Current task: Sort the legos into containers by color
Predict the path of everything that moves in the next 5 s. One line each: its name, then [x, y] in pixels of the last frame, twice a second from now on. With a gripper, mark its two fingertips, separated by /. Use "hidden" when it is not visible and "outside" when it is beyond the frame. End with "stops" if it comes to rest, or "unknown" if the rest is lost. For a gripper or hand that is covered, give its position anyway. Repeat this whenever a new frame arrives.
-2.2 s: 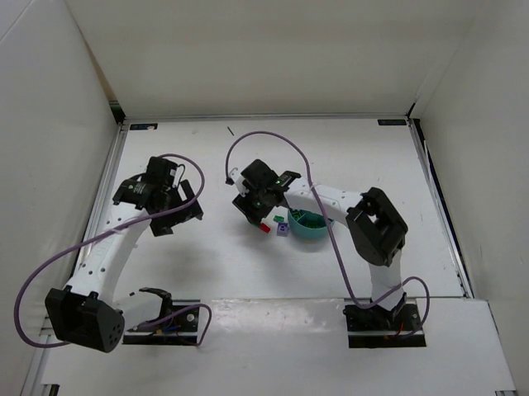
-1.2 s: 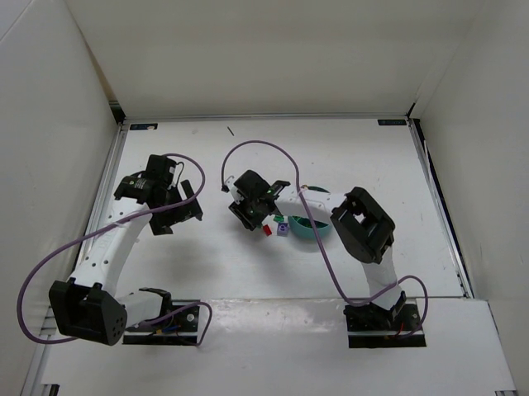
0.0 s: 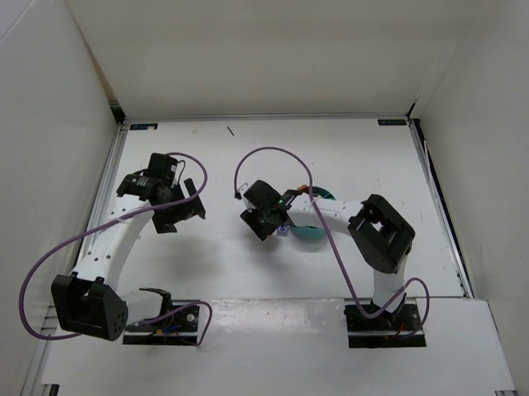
robot's right gripper: [259, 235]/[267, 227] [260, 232]/[268, 225] [266, 225]/[267, 224] [264, 222]/[264, 222] [313, 190]/[313, 190] [312, 200]/[314, 199] [271, 219]/[284, 209] [256, 228]/[268, 216] [253, 232]/[263, 224] [257, 228]/[260, 226] [272, 201]/[275, 199]

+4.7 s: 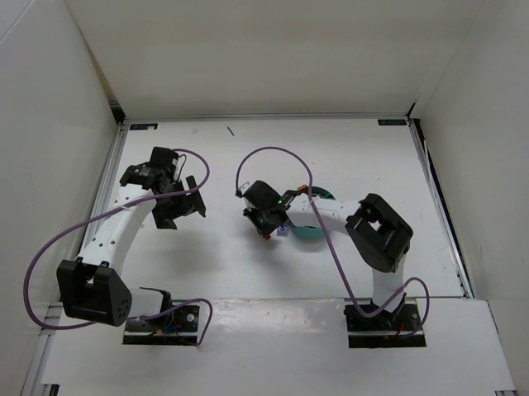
teal round divided container: [312, 213] [312, 213] [312, 213] [312, 213] [315, 211] [319, 209] stops
red lego: [266, 235] hidden [313, 205] [313, 204] [316, 203] [320, 200] stops
robot's left gripper: [177, 226]/[203, 215] [179, 223]/[205, 212] [192, 220]/[218, 211] [214, 215]/[241, 213] [262, 217]/[287, 222] [272, 219]/[295, 222] [190, 200]/[214, 190] [159, 220]/[177, 207] [163, 211]/[180, 200] [166, 209]/[179, 202] [170, 207]/[177, 204]
robot's right gripper: [261, 231]/[263, 229] [294, 185]/[297, 184] [309, 198]/[315, 195] [316, 191]/[331, 187] [356, 190]/[375, 191] [366, 198]/[385, 201] [360, 200]/[378, 202] [355, 198]/[373, 199] [354, 197]/[372, 198] [356, 195]/[375, 196] [364, 194]/[383, 196]

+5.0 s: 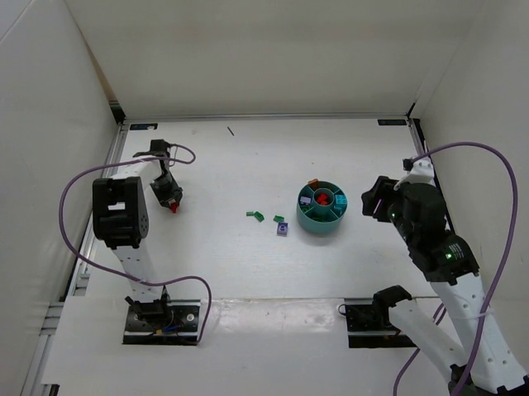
red lego: [174, 207] [185, 205] [233, 197] [287, 188] [323, 189] [324, 195] [325, 197] [325, 197] hidden hidden hidden
robot's left gripper: [170, 207]/[177, 204] [177, 208]/[182, 206] [278, 152]/[284, 153] [324, 165]/[331, 166] [325, 179]/[331, 181] [322, 183]/[334, 186] [304, 179]/[331, 184] [207, 188]/[236, 183] [177, 199]/[205, 190] [181, 203]/[208, 193] [180, 204]/[208, 195]
robot's right gripper: [364, 194]/[383, 196] [368, 193]/[387, 196] [375, 193]/[393, 198] [381, 197]/[399, 200] [380, 202]/[399, 205] [383, 202]/[403, 206] [373, 205]/[393, 205] [297, 230]/[314, 222] [269, 223]/[286, 215] [271, 231]/[288, 224] [274, 229]/[287, 225]

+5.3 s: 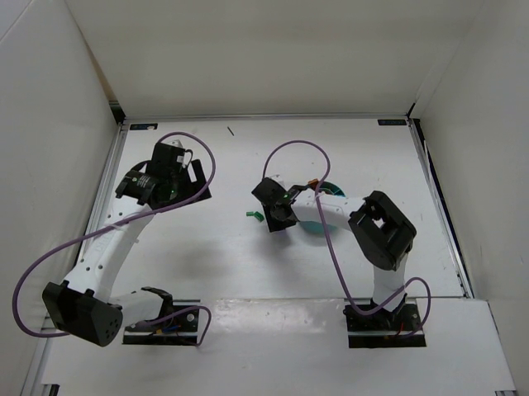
purple square lego: [283, 229] hidden hidden [307, 192] [305, 197] [306, 200] [306, 204] [306, 204] [306, 204] [306, 204] hidden
robot's left gripper: [179, 204]/[207, 195] [179, 189]/[207, 182] [176, 172]/[203, 164] [180, 157]/[207, 151] [183, 156]/[208, 149] [186, 158]/[210, 151] [198, 168]/[223, 164] [197, 198]/[222, 192] [195, 219]/[220, 211] [185, 228]/[211, 219] [181, 230]/[208, 222]
robot's right gripper: [276, 227]/[284, 225] [271, 211]/[279, 208] [307, 178]/[315, 175] [300, 190]/[308, 187] [300, 193]/[308, 190] [303, 194]/[316, 189] [299, 179]/[312, 172] [283, 202]/[293, 191] [259, 210]/[266, 199] [252, 213]/[259, 203] [255, 217]/[260, 211]

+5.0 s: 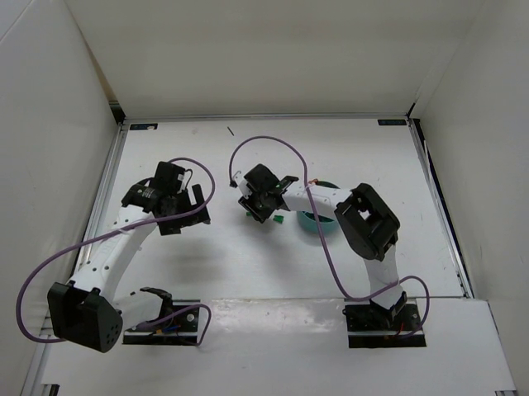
robot's left gripper: [181, 230]/[208, 222] [179, 231]/[206, 222] [184, 225]/[210, 217] [212, 207]/[238, 203] [231, 201]/[257, 199] [236, 200]/[262, 199] [240, 207]/[264, 207] [241, 213]/[260, 212] [241, 217]/[257, 216] [242, 216]/[254, 215] [245, 216]/[252, 216]
robot's right gripper: [256, 218]/[261, 212] [257, 219]/[259, 216] [267, 202]/[270, 199] [314, 210]/[317, 208] [327, 212]/[330, 210] [325, 208]/[332, 204] [329, 204]/[338, 200] [337, 207]/[346, 204] [342, 206]/[351, 204] stops

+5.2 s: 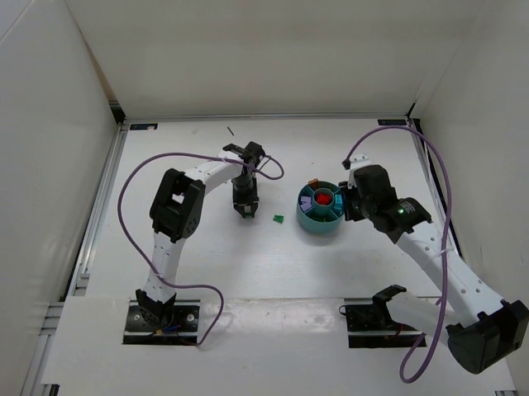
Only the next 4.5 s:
tiny green lego: [249, 214] hidden hidden hidden [320, 219] stops
robot's left gripper: [245, 217]/[253, 216] [285, 193]/[292, 195] [314, 197]/[321, 199] [311, 209]/[325, 213] [286, 203]/[312, 210] [188, 221]/[216, 213] [178, 234]/[205, 223] stops
robot's right gripper: [344, 208]/[353, 205] [363, 202]/[373, 202] [384, 204]/[394, 206] [380, 209]/[390, 210] [366, 212]/[377, 211] [286, 225]/[294, 215] [273, 221]/[280, 212] [273, 224]/[280, 214] [276, 222]/[278, 220] [281, 200]/[283, 197]

